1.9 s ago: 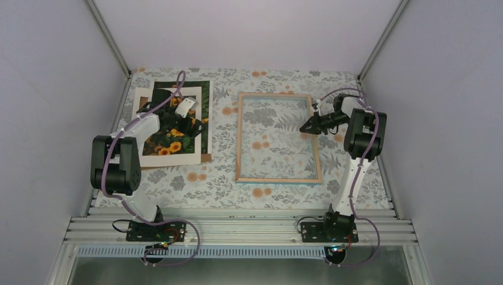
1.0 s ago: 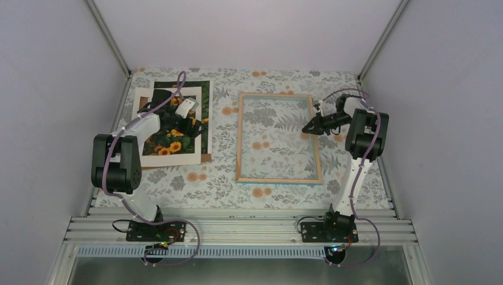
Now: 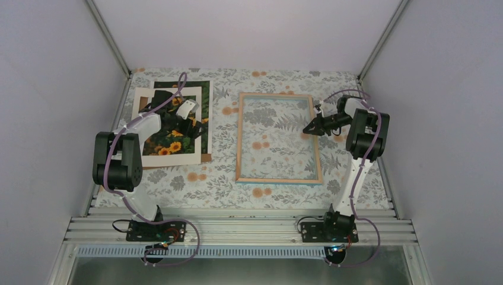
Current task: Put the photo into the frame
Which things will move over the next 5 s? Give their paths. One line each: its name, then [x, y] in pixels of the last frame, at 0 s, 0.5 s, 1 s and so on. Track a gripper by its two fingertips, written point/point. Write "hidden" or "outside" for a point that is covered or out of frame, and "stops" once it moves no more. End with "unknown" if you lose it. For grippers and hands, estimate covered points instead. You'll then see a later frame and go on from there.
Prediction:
robot's left gripper: [190, 123]/[206, 131] [191, 123]/[206, 131] [191, 123]/[206, 131] [191, 123]/[206, 131] [191, 124]/[206, 131] [190, 123]/[206, 130] [186, 116]/[203, 125] [182, 116]/[199, 127] [160, 116]/[179, 124] [151, 124]/[166, 127] [136, 130]/[151, 129]
robot's right gripper: [304, 131]/[305, 132] [304, 132]/[304, 132] [305, 132]/[305, 132] [304, 133]/[305, 134] [302, 130]/[307, 133] [301, 127]/[315, 132] [307, 125]/[321, 128] [310, 141]/[322, 145] [306, 140]/[316, 145] [287, 120]/[295, 121] [230, 127]/[235, 125]

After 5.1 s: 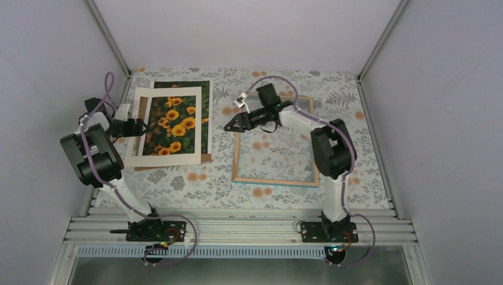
cream mat border: [166, 125] [166, 125] [166, 125] [167, 125] [170, 120] [180, 91] [224, 67] [263, 86] [272, 122] [273, 129] [274, 135]
robot's left gripper: [133, 130]/[148, 128] [122, 115]/[138, 113] [131, 116]/[142, 114] [137, 115]/[141, 114] [139, 108]/[139, 108] [151, 72]/[151, 72] [204, 49]/[204, 49] [241, 49]/[241, 49] [246, 108]/[246, 108] [245, 111]/[245, 111] [245, 115]/[245, 115]
robot's right gripper: [224, 129]/[230, 127] [220, 133]/[225, 131] [238, 121]/[243, 120] [245, 120]/[249, 120] [250, 116]/[254, 116] [271, 102]/[275, 102] [305, 99]/[310, 102] [326, 101]/[333, 105] [331, 122]/[337, 130] [320, 138]/[325, 146] [312, 143]/[316, 151]

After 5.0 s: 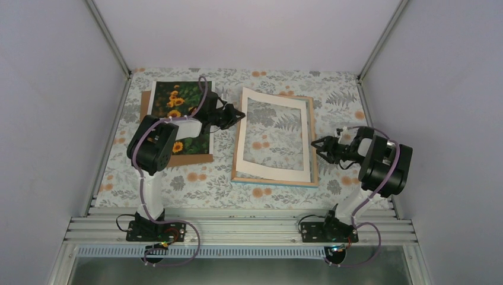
robot's left gripper: [245, 116]/[245, 116] [243, 118]/[244, 118] [238, 123]/[249, 117] [232, 112]/[252, 111] [224, 100]/[241, 115] [242, 140]/[244, 163] [243, 151]/[241, 174] [243, 148]/[242, 171] [254, 138]/[256, 163] [274, 153]/[273, 177] [274, 154]/[272, 177]
robot's right gripper: [312, 143]/[316, 151] [306, 142]/[310, 149] [308, 134]/[313, 140] [313, 118]/[321, 123] [323, 98]/[339, 92] [323, 108]/[340, 97] [321, 114]/[337, 103] [319, 113]/[335, 102] [307, 117]/[321, 106] [312, 115]/[328, 106] [312, 115]/[327, 106]

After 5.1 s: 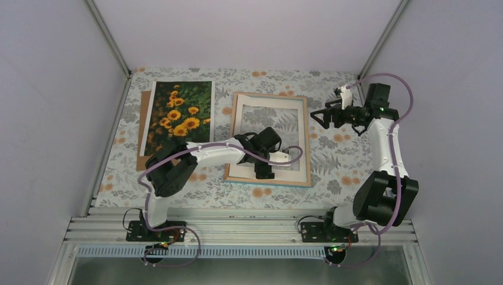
sunflower photo: [181, 117] [181, 117] [181, 117] [181, 117] [181, 117] [182, 116] [183, 115] [184, 115] [184, 114] [198, 107] [222, 94]
robot's left gripper: [274, 152]/[273, 176] [223, 107]/[235, 127] [158, 113]/[175, 117] [142, 120]/[159, 120] [141, 125]/[158, 124] [144, 125]/[160, 125] [147, 125]/[161, 126] [147, 124]/[162, 125] [149, 125]/[164, 126] [150, 122]/[166, 124] [145, 90]/[165, 100]
robot's right gripper: [311, 114]/[326, 105] [273, 104]/[285, 97] [226, 111]/[239, 114] [206, 120]/[220, 127] [206, 120]/[220, 129] [205, 117]/[218, 127] [203, 117]/[213, 126] [203, 112]/[210, 117] [202, 116]/[208, 122] [203, 115]/[203, 115] [219, 86]/[219, 86]

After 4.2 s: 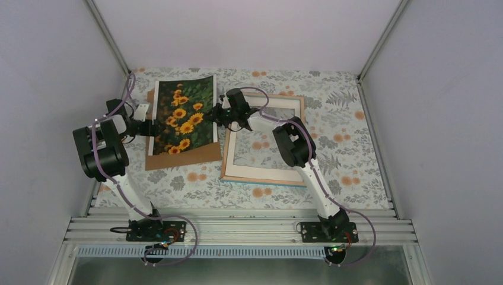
sunflower photo: [185, 114] [209, 101] [233, 88] [252, 80] [254, 81] [253, 89] [253, 105] [253, 116] [252, 122] [249, 125] [244, 131]
robot's left gripper: [151, 126]/[165, 128] [142, 102]/[161, 107] [161, 85]/[179, 100] [207, 86]/[219, 116] [229, 92]/[234, 108] [232, 93]/[232, 93] [224, 97]/[224, 98] [228, 108]/[228, 109] [229, 111]/[229, 112] [210, 79]/[219, 96] [159, 51]/[183, 64]
robot's right gripper: [203, 117]/[204, 119] [205, 102]/[205, 102] [232, 78]/[232, 78] [262, 72]/[262, 72] [265, 70]/[265, 70] [273, 74]/[274, 82] [297, 93]/[313, 77] [281, 122]/[291, 93] [272, 124]/[273, 123] [268, 125]/[268, 125] [262, 117]/[262, 117]

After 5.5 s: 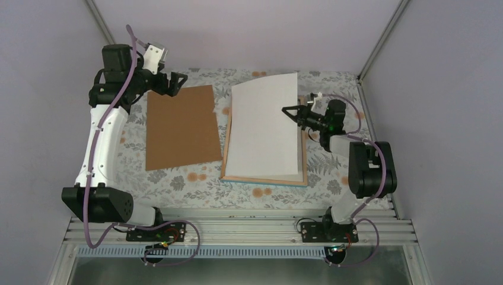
sunflower photo: [264, 127] [264, 133] [264, 135] [264, 137] [265, 137] [265, 137] [265, 137] [265, 137] [265, 137] [266, 137] [271, 137]
robot's left gripper: [163, 66]/[186, 77] [165, 71]/[187, 81] [167, 74]/[188, 84] [168, 75]/[189, 85] [167, 76]/[188, 87] [192, 100]/[209, 113] [216, 100]/[230, 115] [219, 90]/[234, 104] [221, 92]/[236, 105] [218, 88]/[233, 103] [203, 120]/[215, 137]
robot's right gripper: [283, 109]/[283, 109] [286, 117]/[286, 117] [283, 120]/[284, 120] [282, 119]/[288, 128] [288, 113]/[302, 122] [299, 94]/[318, 95] [290, 119]/[305, 115] [286, 120]/[299, 118] [286, 122]/[299, 121] [289, 117]/[303, 116] [284, 107]/[296, 102]

